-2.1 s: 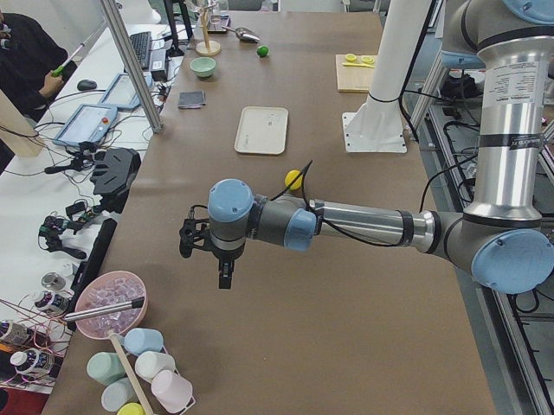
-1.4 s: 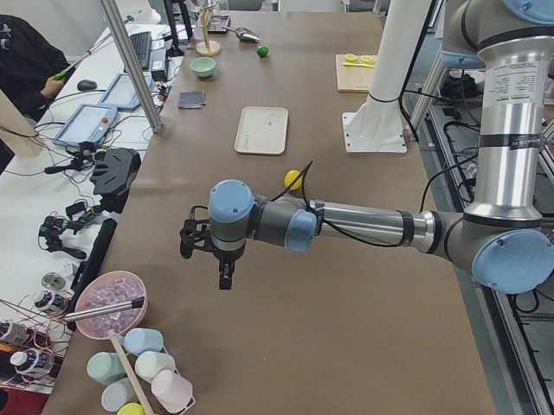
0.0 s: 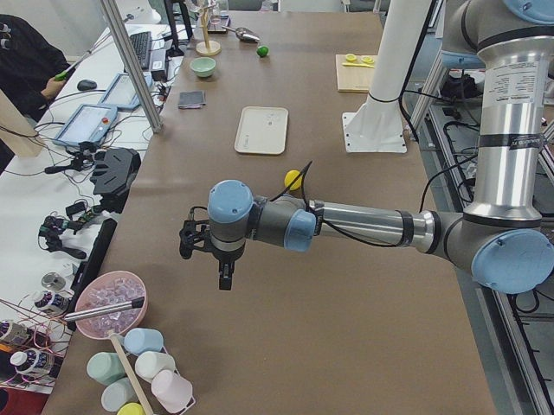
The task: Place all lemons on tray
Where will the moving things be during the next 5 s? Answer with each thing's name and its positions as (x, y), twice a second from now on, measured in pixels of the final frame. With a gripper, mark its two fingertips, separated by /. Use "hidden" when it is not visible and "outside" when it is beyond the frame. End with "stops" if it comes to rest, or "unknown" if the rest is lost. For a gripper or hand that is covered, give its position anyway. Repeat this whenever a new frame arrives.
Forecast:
robot's left gripper: (225, 283)/(228, 252) (225, 283)/(228, 252) (223, 280)/(227, 249) (224, 279)/(227, 248) (219, 271)/(225, 241) (211, 252)/(222, 225) (209, 241)/(222, 216) (199, 227)/(214, 204) stops
robot's right gripper: outside outside outside outside outside (279, 9)/(276, 3) (272, 22)/(267, 15) (264, 34)/(259, 28) (266, 47)/(260, 41) (268, 52)/(262, 47) (267, 56)/(262, 52)

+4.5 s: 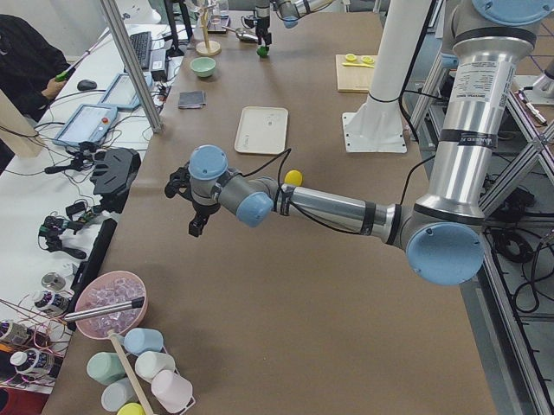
green lime: (262, 51) (260, 50) (257, 49) (253, 47) (252, 47) (251, 49) (250, 54) (250, 61) (250, 68) (251, 74) (253, 80)
robot's left gripper: (199, 232)/(214, 209) (199, 231)/(214, 208) (202, 222)/(217, 200) (220, 200)/(236, 182) (243, 178)/(250, 156) (261, 162)/(265, 142) (273, 164)/(277, 144) (283, 168)/(281, 148) (291, 171)/(281, 154) (296, 171)/(281, 157) (298, 178)/(282, 166)
robot's right gripper: (268, 52)/(262, 47) (267, 56)/(262, 51) (262, 54)/(258, 51) (257, 51)/(254, 48) (255, 51)/(253, 48) (254, 53)/(252, 50) (252, 57)/(250, 54) (252, 61)/(250, 58) (252, 72)/(250, 69) (253, 79)/(251, 75) (255, 85)/(252, 82)

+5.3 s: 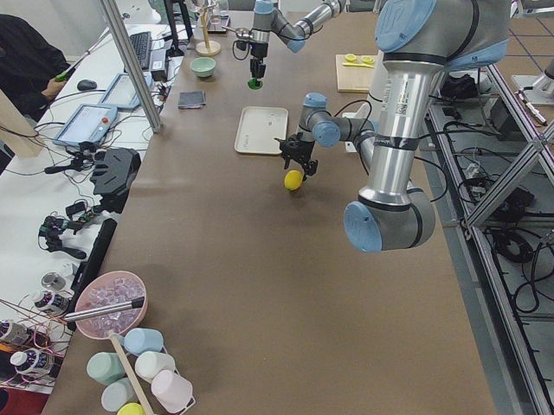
yellow lemon: (293, 180) (292, 178) (291, 177) (285, 168) (273, 152) (261, 135) (258, 131) (257, 131) (259, 134) hidden hidden
green lime: (255, 84) (257, 86) (258, 87) (259, 88) hidden hidden hidden hidden (256, 117) hidden hidden
robot's left gripper: (303, 181)/(287, 170) (306, 183)/(289, 172) (304, 186)/(289, 176) (292, 170)/(282, 161) (276, 146)/(271, 134) (265, 142)/(266, 130) (260, 138)/(263, 127) (258, 137)/(262, 126) (255, 135)/(260, 120) (237, 138)/(244, 121) (215, 160)/(227, 145)
robot's right gripper: (257, 88)/(254, 85) (258, 90)/(255, 87) (260, 92)/(256, 89) (263, 95)/(259, 92) (266, 103)/(264, 99) (266, 105)/(265, 102) (263, 109)/(262, 105) (259, 114)/(258, 110) (257, 112)/(257, 105) (246, 87)/(246, 80) (244, 62)/(242, 54)

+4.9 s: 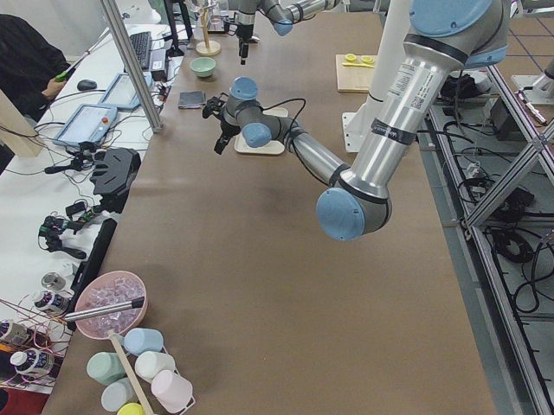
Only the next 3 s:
robot's left gripper: (219, 154)/(230, 138) (213, 191)/(225, 175) (210, 234)/(223, 214) (200, 264)/(214, 239) (206, 292)/(217, 263) (212, 287)/(220, 257) (214, 289)/(221, 258)
robot's right gripper: (243, 66)/(242, 59) (248, 48)/(248, 41) (260, 27)/(259, 20) (272, 10)/(270, 3) (278, 9)/(277, 2) stops

